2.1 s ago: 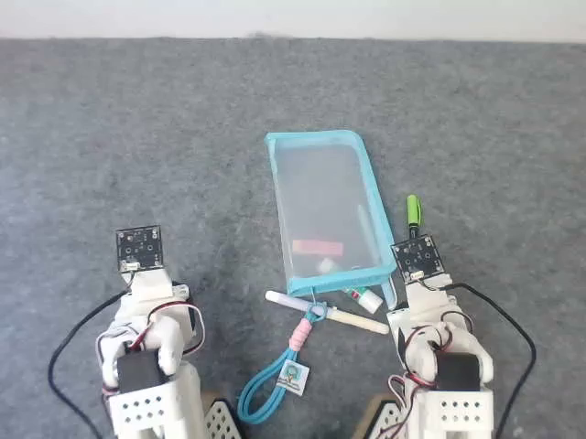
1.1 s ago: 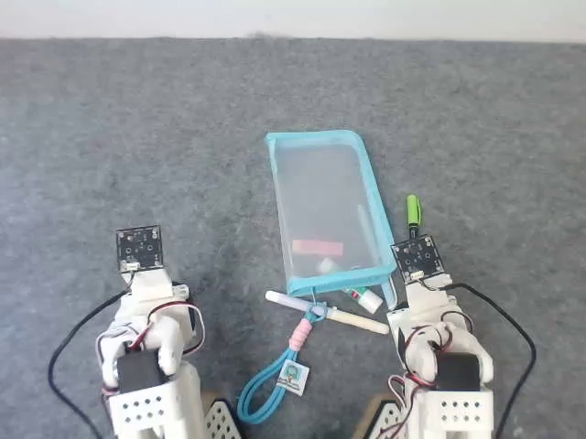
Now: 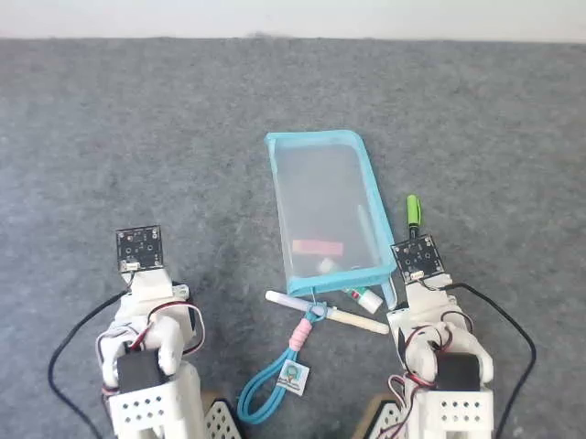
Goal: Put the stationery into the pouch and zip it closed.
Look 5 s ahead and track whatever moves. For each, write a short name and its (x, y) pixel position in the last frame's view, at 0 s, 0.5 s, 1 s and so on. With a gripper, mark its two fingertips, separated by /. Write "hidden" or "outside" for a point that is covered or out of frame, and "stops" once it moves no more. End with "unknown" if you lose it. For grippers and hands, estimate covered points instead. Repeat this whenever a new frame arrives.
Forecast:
right gripper: (403, 303)/(412, 300) (403, 303)/(412, 300) (403, 303)/(412, 300) (403, 303)/(412, 300) (403, 303)/(412, 300) (403, 303)/(412, 300) (403, 303)/(412, 300) (403, 303)/(412, 300) (403, 303)/(412, 300) (403, 303)/(412, 300) (396, 284)/(406, 281)

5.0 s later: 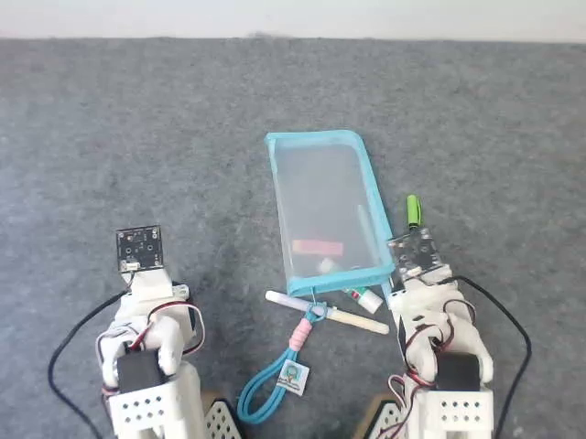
blue mesh zipper pouch: (329, 211) (329, 211) (329, 211) (329, 202) (330, 198) stops
pastel highlighter pen: (327, 312) (327, 312) (327, 312) (328, 310) hidden hidden hidden hidden hidden (334, 299) (330, 307)
right gripper: (396, 284)/(406, 281) (361, 277)/(371, 272) (331, 288)/(347, 273) (321, 282)/(345, 262) (312, 290)/(338, 271) (301, 304)/(328, 285) (291, 317)/(319, 300) (290, 319)/(310, 307) (302, 306)/(311, 300) (320, 288)/(328, 281) (329, 286)/(337, 278)

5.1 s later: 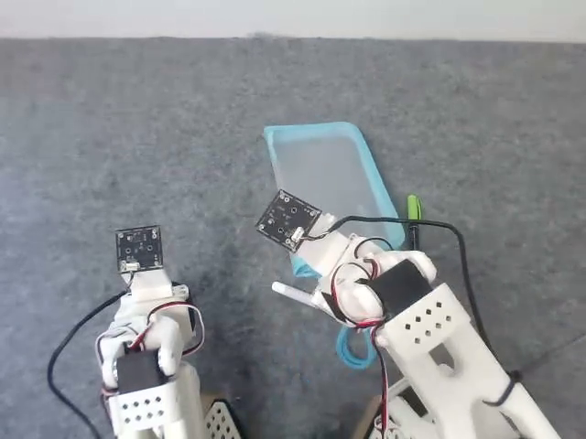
blue mesh zipper pouch: (332, 196) (332, 196) (329, 193) (323, 184) (328, 186) (325, 189) (322, 190) stops
left gripper: (162, 289)/(171, 288) (160, 279)/(169, 278) (160, 234)/(169, 234) (184, 189)/(220, 201) (216, 204)/(266, 217) (224, 213)/(274, 226) (224, 215)/(275, 230) (225, 216)/(274, 231) (232, 221)/(280, 237) (247, 230)/(294, 250) (239, 224)/(275, 244)
right gripper: (331, 285)/(339, 277) (331, 285)/(339, 277) (320, 271)/(329, 263) (302, 236)/(311, 228) (302, 233)/(311, 224) (300, 236)/(309, 227) (296, 237)/(306, 229) (296, 235)/(305, 226) (297, 238)/(306, 229) (294, 253)/(303, 245) (304, 270)/(313, 261)

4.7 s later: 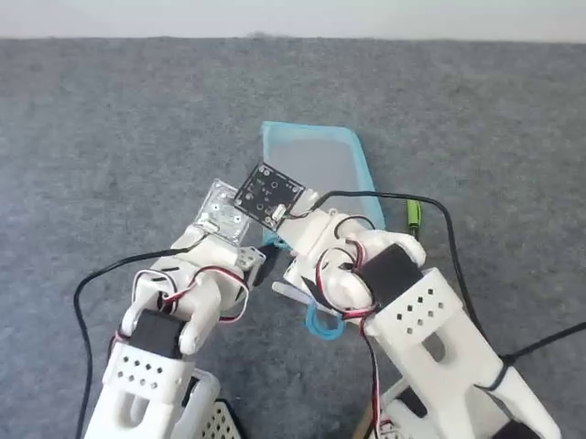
blue mesh zipper pouch: (320, 186) (320, 186) (302, 165) (301, 172) (299, 179) (299, 182) (299, 182) (304, 182) (325, 182) (333, 182) (330, 188)
left gripper: (241, 228)/(278, 244) (238, 222)/(273, 243) (242, 219)/(251, 224) (168, 211)/(183, 211) (95, 203)/(115, 198) (72, 199)/(95, 193) (82, 198)/(106, 193) (103, 198)/(129, 195) (175, 208)/(212, 215) (227, 218)/(277, 235) (228, 213)/(283, 236)
right gripper: (298, 259)/(307, 251) (309, 278)/(317, 268) (306, 281)/(328, 255) (286, 288)/(309, 261) (266, 295)/(290, 266) (261, 294)/(281, 269) (265, 287)/(279, 271) (276, 272)/(284, 264) (305, 247)/(313, 239) (312, 252)/(320, 243) (309, 257)/(318, 248)

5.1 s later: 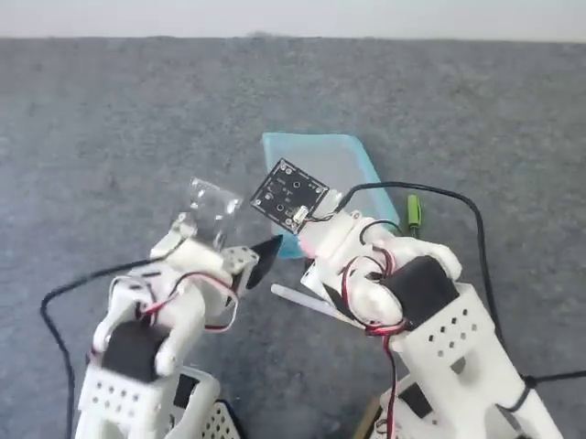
blue mesh zipper pouch: (328, 190) (330, 188) (337, 190) (330, 190) (325, 188) (321, 185) (322, 192) (323, 201) (325, 210) (290, 195) (259, 181)
left gripper: (227, 211)/(283, 235) (226, 213)/(283, 235) (247, 217)/(298, 241) (241, 214)/(291, 239) (236, 213)/(284, 236) (235, 212)/(278, 230) (236, 212)/(269, 225) (239, 212)/(259, 220) (241, 212)/(250, 216) (203, 205)/(212, 206) (171, 198)/(180, 198)
right gripper: (309, 258)/(318, 249) (309, 257)/(318, 248) (310, 257)/(320, 248) (307, 254)/(316, 244) (304, 254)/(314, 245) (303, 261)/(312, 252) (303, 273)/(311, 264) (302, 287)/(310, 276) (301, 300)/(309, 289) (312, 282)/(320, 271) (322, 267)/(331, 256)

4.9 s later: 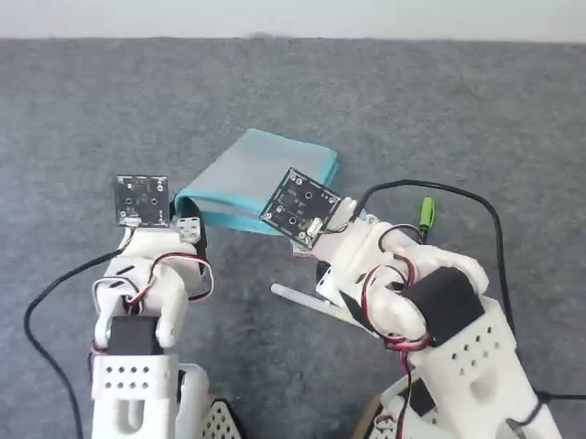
blue mesh zipper pouch: (263, 183) (243, 175) (224, 166) (216, 165) (222, 166) (235, 168) (237, 168) (238, 169) (246, 170) (260, 181) (269, 184)
left gripper: (173, 198)/(182, 198) (163, 197)/(172, 196) (152, 195)/(162, 193) (149, 196)/(159, 194) (163, 202)/(172, 201) (183, 206)/(193, 206) (188, 207)/(197, 207) (187, 206)/(197, 206) (186, 203)/(195, 203) (189, 208)/(198, 209) (196, 209)/(205, 211)
right gripper: (320, 267)/(329, 257) (330, 267)/(341, 254) (339, 266)/(354, 251) (363, 259)/(383, 243) (327, 259)/(352, 234) (294, 241)/(318, 175) (282, 232)/(299, 163) (276, 225)/(286, 170) (277, 213)/(282, 195) (286, 227)/(290, 216) (291, 234)/(294, 223)

